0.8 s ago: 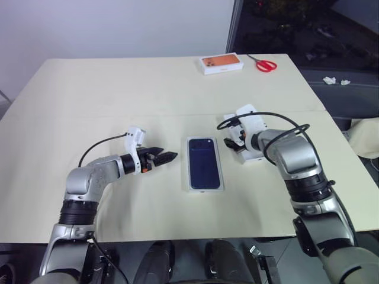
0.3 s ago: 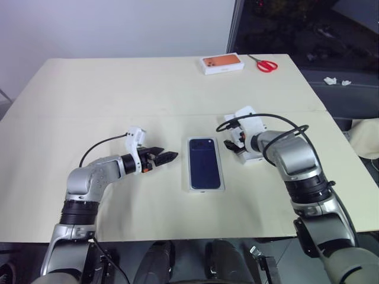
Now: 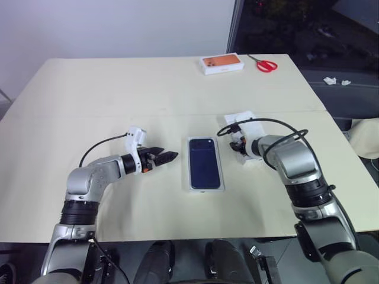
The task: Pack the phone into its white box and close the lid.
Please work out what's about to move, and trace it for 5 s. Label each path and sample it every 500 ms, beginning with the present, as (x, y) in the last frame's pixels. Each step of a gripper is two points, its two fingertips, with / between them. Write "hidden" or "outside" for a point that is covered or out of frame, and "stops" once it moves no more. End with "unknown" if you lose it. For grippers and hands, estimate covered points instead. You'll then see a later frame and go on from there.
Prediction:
white box lid with blue phone picture: (246, 138) (238, 133) (219, 124) (198, 114) (192, 114) (183, 138) (178, 151) (182, 154) (182, 157) (189, 157) (195, 156)
left gripper: (178, 154)/(165, 149) (175, 154)/(161, 149) (164, 147)/(151, 141) (152, 135)/(140, 127) (155, 134)/(142, 125) (154, 134)/(141, 124) (154, 135)/(143, 126) (159, 143)/(155, 139) (166, 146)/(165, 145) (181, 145)/(180, 144) (191, 145)/(189, 144)
right gripper: (229, 144)/(233, 141) (226, 139)/(229, 136) (210, 126)/(212, 126) (191, 109)/(193, 111) (187, 105)/(189, 108) (178, 126)/(180, 128) (173, 137)/(176, 140) (179, 145)/(181, 146) (182, 147)/(185, 153) (205, 151)/(210, 151) (223, 151)/(228, 145)

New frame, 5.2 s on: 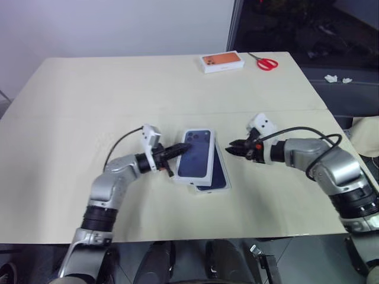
white box lid with blue phone picture: (195, 156) (198, 157) (200, 158) (207, 158) (210, 159) (212, 160) (214, 162) (213, 164) stops
left gripper: (192, 146)/(191, 144) (188, 153)/(187, 151) (184, 160)/(182, 159) (189, 162)/(187, 160) (191, 164)/(190, 162) (194, 169)/(193, 167) (196, 177)/(195, 175) (195, 181)/(194, 179) (189, 166)/(188, 164) (202, 159)/(201, 158) (202, 158)/(201, 156)
right gripper: (225, 149)/(229, 143) (221, 151)/(224, 148) (217, 154)/(219, 152) (228, 158)/(230, 156) (231, 162)/(232, 161) (230, 169)/(231, 167) (232, 173)/(233, 171) (232, 179)/(233, 177) (233, 174)/(234, 172) (221, 148)/(223, 147) (219, 149)/(220, 148)

